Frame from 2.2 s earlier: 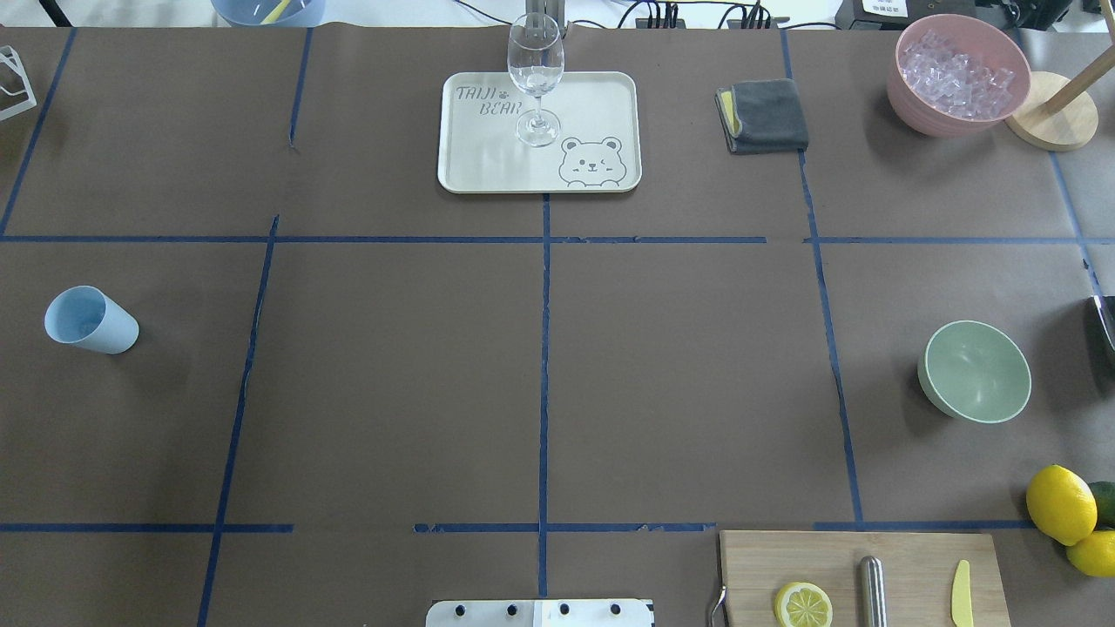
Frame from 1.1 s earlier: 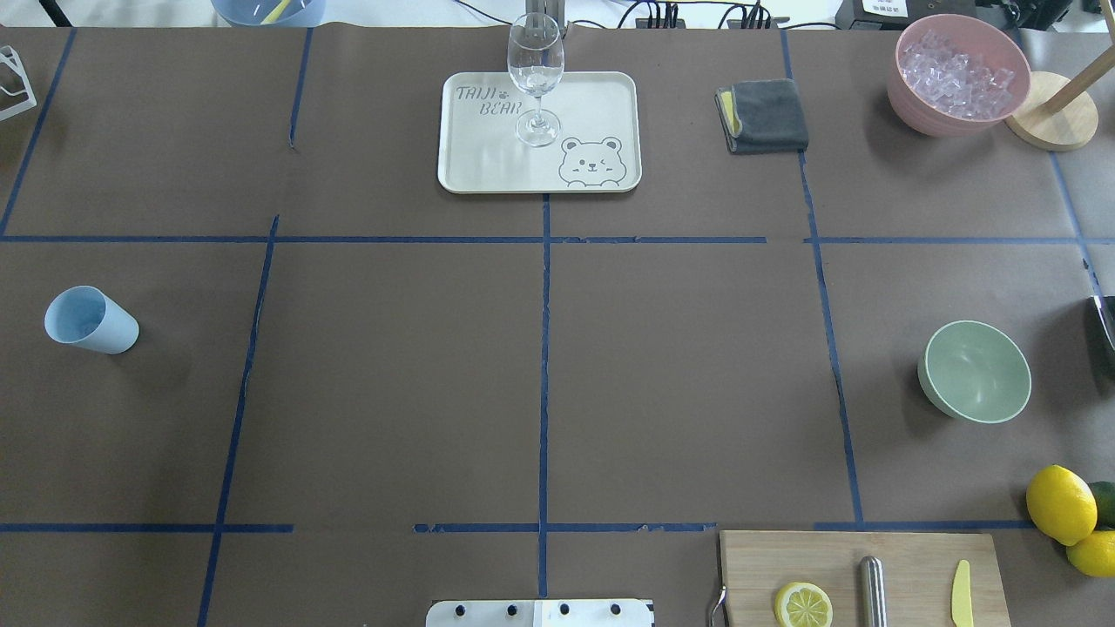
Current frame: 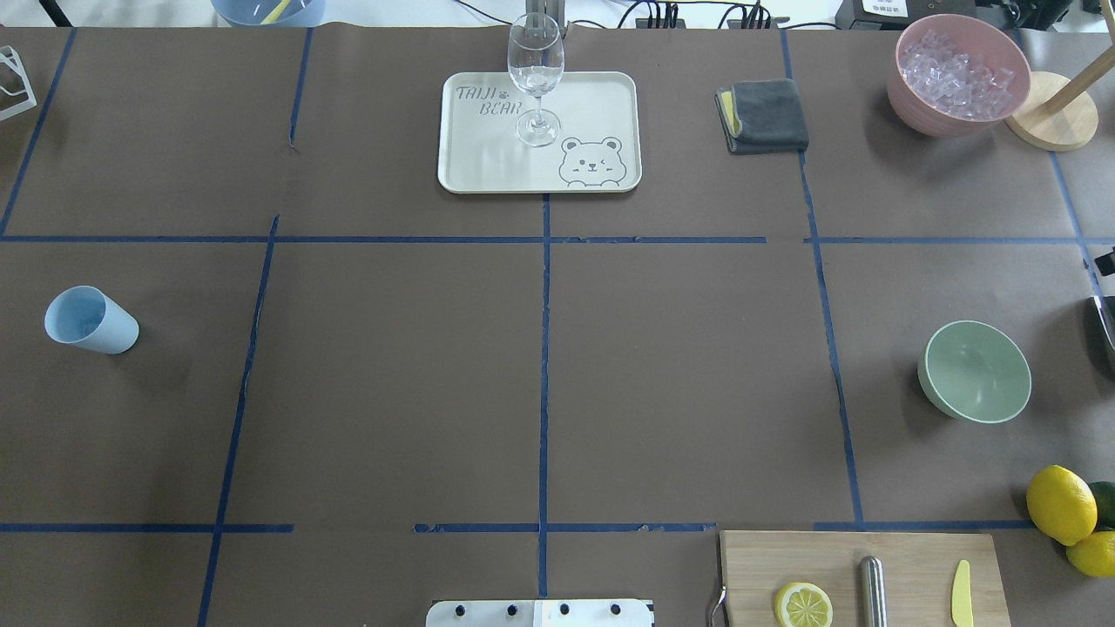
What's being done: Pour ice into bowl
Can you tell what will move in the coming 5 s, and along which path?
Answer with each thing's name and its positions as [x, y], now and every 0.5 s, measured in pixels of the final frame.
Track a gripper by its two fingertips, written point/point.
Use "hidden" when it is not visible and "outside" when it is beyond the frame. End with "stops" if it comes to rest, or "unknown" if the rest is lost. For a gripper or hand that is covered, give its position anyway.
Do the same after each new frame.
green bowl: [974, 371] [974, 371] [974, 371] [975, 372] [976, 374] [952, 363] [854, 323] [712, 306] [609, 317] [506, 327] [478, 334]
robot's right gripper: [1100, 268]/outside [985, 327]/[1049, 310] [994, 364]/[1046, 351] [1002, 371]/[1046, 360] [1008, 366]/[1024, 362] [994, 352]/[996, 351] [894, 308]/[896, 308] [753, 307]/[756, 307] [604, 335]/[607, 336] [518, 332]/[522, 333] [528, 344]/[531, 344]

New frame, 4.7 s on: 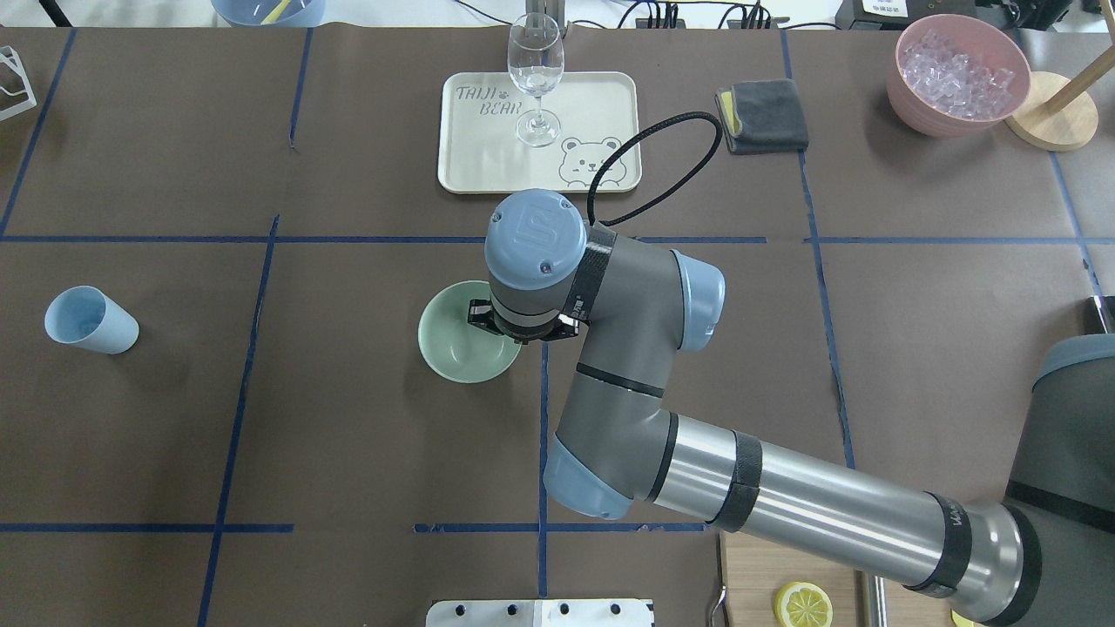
robot's left gripper: outside outside outside outside outside outside outside outside outside/[4, 237] outside/[50, 268] outside/[67, 298]
robot's right gripper: [519, 337]/[522, 337] [530, 343]/[535, 344] [535, 290]/[581, 295] [681, 214]/[754, 211] [915, 181]/[982, 161] [1066, 208]/outside outside outside outside outside outside

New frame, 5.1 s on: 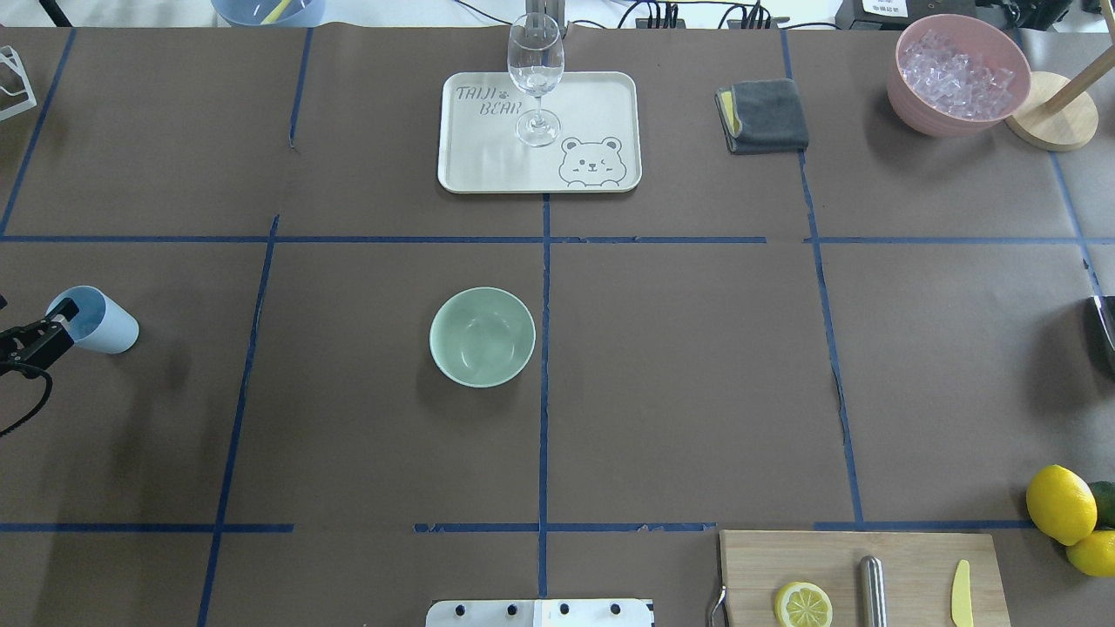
light blue cup: [91, 320] [91, 320] [91, 320] [91, 320] [91, 320] [88, 318] [86, 317] [87, 305] [93, 299] [101, 290] [137, 277]
robot's left gripper: [3, 295]/[70, 303] [18, 314]/[85, 321] [46, 327]/[111, 334] [64, 331]/[129, 339] [64, 332]/[129, 339] [59, 326]/[124, 333] [66, 313]/[131, 319] [77, 304]/[142, 308] [93, 300]/[149, 304] [102, 290]/[147, 294] [132, 272]/[180, 288]

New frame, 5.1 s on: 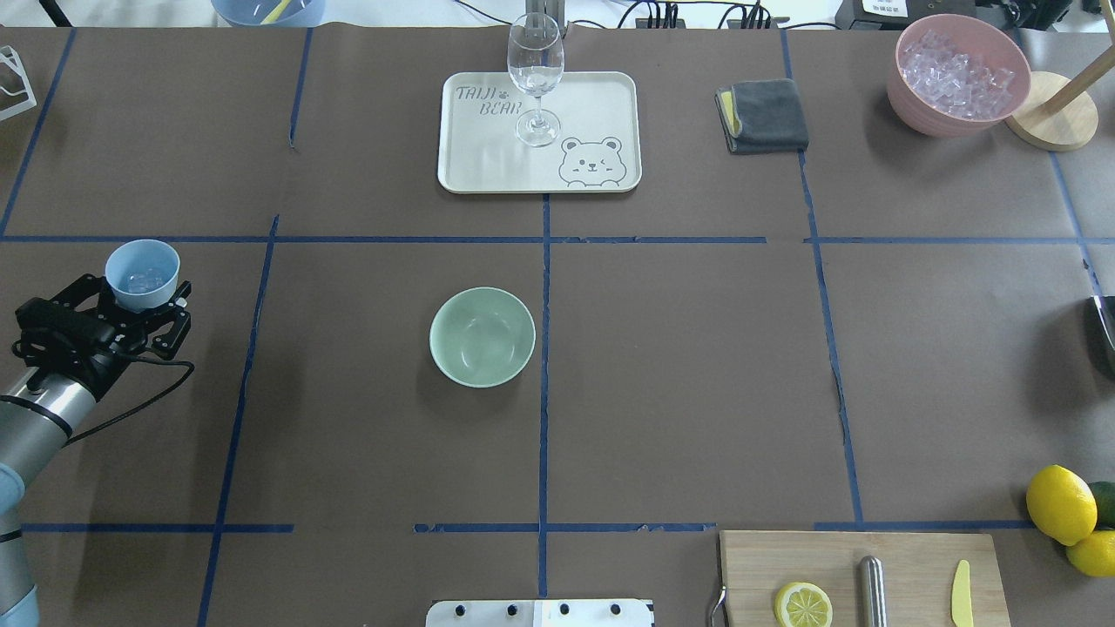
light blue cup: [143, 275] [265, 237] [341, 235] [384, 255] [420, 281] [431, 292] [425, 291] [425, 286] [428, 279] [419, 269] [365, 245]
clear ice cubes: [145, 282] [262, 243] [335, 240] hidden hidden hidden [481, 343] stops
robot's left gripper: [144, 264]/[191, 284] [261, 221]/[305, 250] [331, 213]/[370, 245] [376, 228]/[404, 266] [417, 246]/[429, 284] [423, 245]/[421, 278] [427, 248]/[416, 276] [428, 247]/[412, 273] [430, 239]/[416, 266] [417, 220]/[423, 258] [356, 214]/[387, 255]

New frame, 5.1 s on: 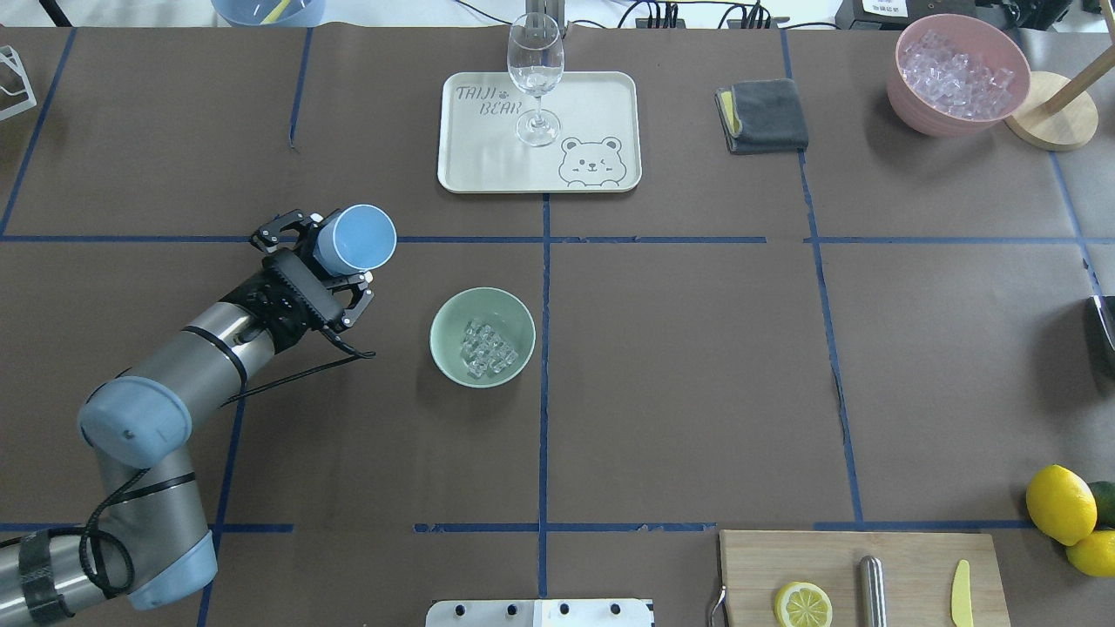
light blue cup: [355, 240] [276, 232] [182, 245] [86, 261] [56, 274] [65, 288] [79, 303] [94, 318] stops
robot's left gripper: [341, 215]/[375, 256] [270, 219]/[313, 251] [178, 265]/[217, 280] [106, 266]/[147, 271] [68, 272]/[111, 272] [80, 298]/[123, 298] [97, 310]/[141, 310] [105, 318]/[148, 321] [100, 319]/[144, 322] stops

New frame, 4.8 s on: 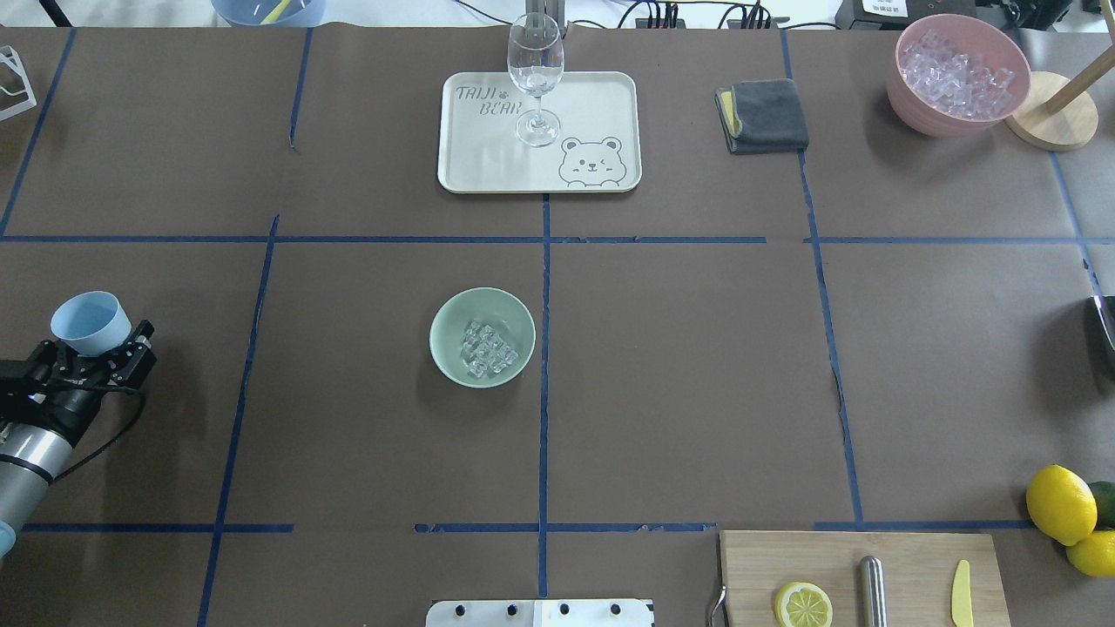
robot's left gripper: [96, 321]/[147, 325] [85, 321]/[145, 325] [79, 320]/[138, 324] [72, 320]/[132, 323] [67, 317]/[127, 320] [59, 319]/[119, 322] [65, 317]/[126, 321] [41, 303]/[104, 313] [51, 281]/[114, 304] [26, 215]/[93, 252] outside

